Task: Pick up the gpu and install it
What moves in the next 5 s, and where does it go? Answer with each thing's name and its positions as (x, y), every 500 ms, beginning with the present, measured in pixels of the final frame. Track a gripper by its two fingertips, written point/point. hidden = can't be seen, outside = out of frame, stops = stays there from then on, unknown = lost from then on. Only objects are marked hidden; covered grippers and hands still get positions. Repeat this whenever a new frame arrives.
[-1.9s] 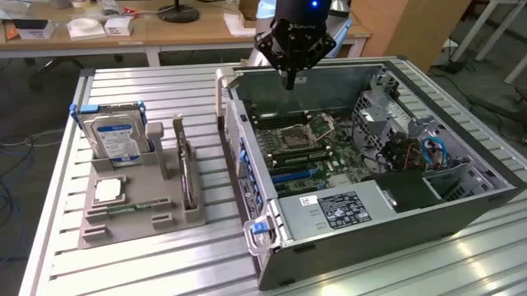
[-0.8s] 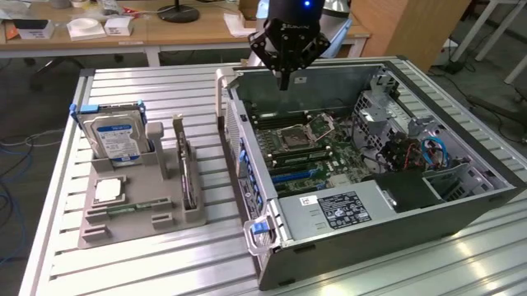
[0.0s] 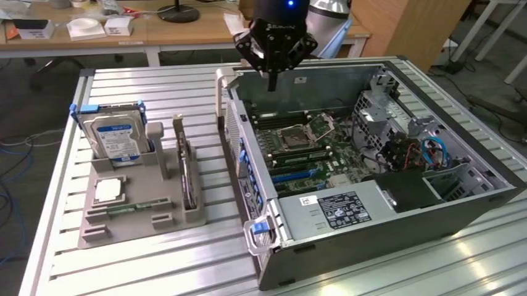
gripper: (270, 89)/(270, 89) (263, 90)/(263, 90) (256, 90)/(256, 91) (248, 91)/(248, 91) (240, 92)/(239, 92) (231, 93)/(231, 93) (223, 94)/(222, 94) (213, 95)/(213, 95) (202, 96)/(202, 96) (192, 97)/(191, 97) (180, 98)/(180, 98)

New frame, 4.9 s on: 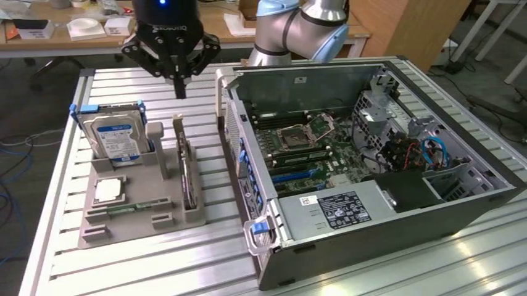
gripper: (183, 98)/(182, 98) (172, 99)/(172, 99) (172, 99)/(172, 99) (172, 99)/(172, 99) (172, 99)/(172, 99) (178, 98)/(166, 99) (184, 97)/(159, 99) (185, 98)/(156, 100) (184, 101)/(155, 103) (185, 107)/(156, 110) (186, 114)/(157, 117)

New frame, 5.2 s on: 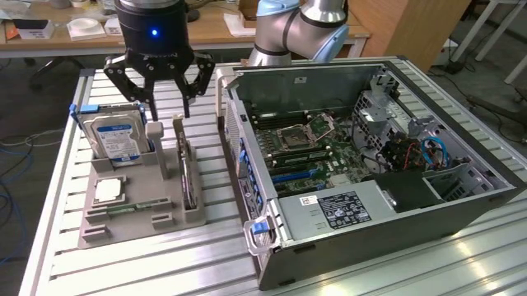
gripper: (186, 116)/(158, 119) (187, 122)/(159, 125) (188, 129)/(160, 132) (189, 136)/(161, 140) (190, 142)/(162, 146) (190, 147)/(163, 151) (191, 152)/(164, 155) (192, 156)/(165, 160) (192, 160)/(166, 163) (193, 163)/(167, 167) (193, 166)/(168, 170)

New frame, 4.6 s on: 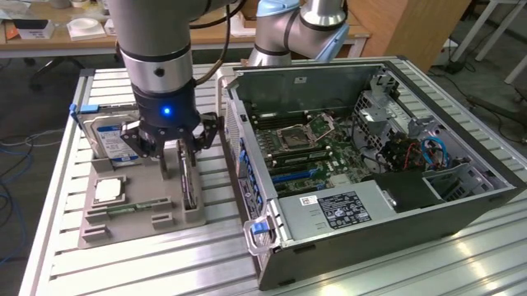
gripper: (193, 164)/(167, 168) (193, 166)/(168, 170) (193, 166)/(168, 170) (193, 167)/(169, 171) (194, 169)/(170, 173) (194, 172)/(170, 176) stops

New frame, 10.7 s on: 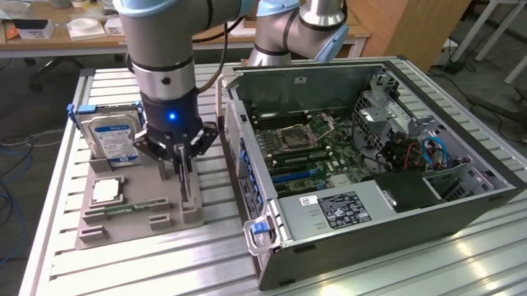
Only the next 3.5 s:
graphics card: (182, 158) (180, 151) (179, 143) (177, 135) (176, 127) (174, 117) (173, 107) (171, 97)
gripper: (189, 170)/(179, 172) (188, 163)/(178, 164) (187, 154)/(176, 156) (185, 146)/(175, 148) (184, 139)/(173, 141) (183, 129)/(171, 131) (181, 119)/(169, 120) (179, 108)/(167, 109)

